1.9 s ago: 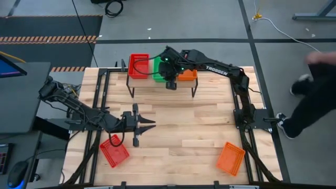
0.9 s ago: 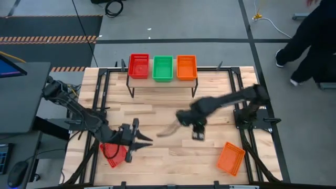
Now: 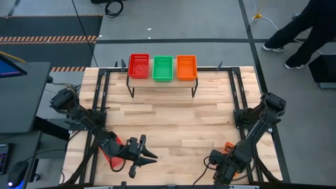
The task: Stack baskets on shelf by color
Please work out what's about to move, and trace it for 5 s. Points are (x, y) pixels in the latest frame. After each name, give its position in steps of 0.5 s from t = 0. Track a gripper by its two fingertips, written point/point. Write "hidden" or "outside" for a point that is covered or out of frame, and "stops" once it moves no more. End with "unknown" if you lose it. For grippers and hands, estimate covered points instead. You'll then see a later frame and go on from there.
orange plastic basket: (230, 159) (230, 157) (227, 152) (213, 128) (200, 80) (194, 75) (189, 70) (186, 67) stops
robot's left gripper: (158, 158)/(157, 161) (154, 164)/(153, 167) (154, 165)/(153, 168) (157, 162)/(156, 165) (161, 156)/(160, 159) (161, 137)/(161, 140) (158, 124)/(158, 126) (159, 124)/(159, 126) (157, 129)/(158, 131) (154, 138)/(153, 140) (151, 139)/(151, 141)
robot's right gripper: (220, 171)/(221, 167) (224, 172)/(226, 168) (221, 165)/(221, 165) (210, 142)/(210, 141) (196, 99)/(196, 99) (186, 78)/(186, 78) (184, 73)/(184, 73) (183, 75)/(184, 73) (183, 79)/(184, 72) (184, 106)/(184, 99) (197, 136)/(198, 130)

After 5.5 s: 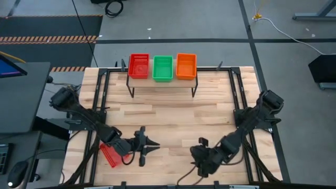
robot's left gripper: (160, 145)/(160, 147) (159, 152)/(159, 155) (151, 164)/(151, 166) (141, 160)/(141, 161) (127, 154)/(127, 156) (120, 154)/(123, 160) (118, 154)/(122, 160) (117, 155)/(121, 161) (117, 155)/(121, 161) (120, 160)/(124, 165) (122, 159)/(125, 164)

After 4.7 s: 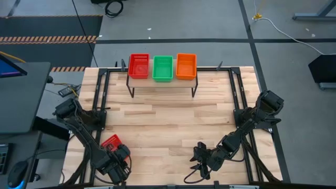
red plastic basket: (114, 151) (115, 150) (118, 147) (123, 141) (130, 127) (133, 107) (137, 86) (139, 72) (139, 68) stops
robot's left gripper: (120, 159)/(124, 164) (122, 160)/(125, 163) (125, 160)/(125, 160) (128, 153)/(128, 153) (130, 143)/(130, 143) (132, 126)/(132, 126) (140, 101)/(140, 102) (135, 81)/(135, 81) (137, 67)/(137, 67) (140, 70)/(140, 71) (138, 73)/(138, 74)
robot's right gripper: (191, 168)/(190, 162) (191, 168)/(191, 162) (190, 167)/(190, 160) (188, 157)/(187, 151) (188, 155)/(188, 149) (188, 154)/(187, 148) (188, 148)/(188, 142) (186, 139)/(187, 133) (188, 136)/(188, 130) (190, 137)/(190, 131) (191, 139)/(191, 133)

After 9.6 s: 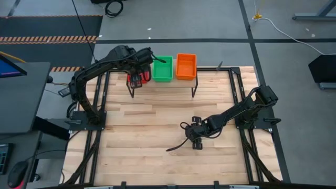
robot's left gripper: (136, 69)/(137, 77) (137, 69)/(138, 76) (141, 68)/(142, 73) (153, 68)/(154, 72) (154, 69)/(154, 73) (159, 68)/(160, 72) (162, 70)/(164, 76) (160, 68)/(162, 74) (163, 73)/(165, 80) (166, 69)/(168, 75) (169, 68)/(171, 74)

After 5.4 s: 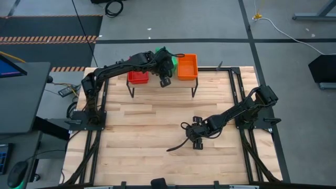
robot's left gripper: (169, 72)/(169, 74) (163, 73)/(163, 74) (157, 70)/(157, 71) (157, 72)/(157, 72) (159, 74)/(159, 75) (164, 74)/(165, 77) (168, 71)/(169, 76) (171, 72)/(171, 76) (163, 73)/(163, 74) (159, 73)/(159, 74) (158, 73)/(158, 75)

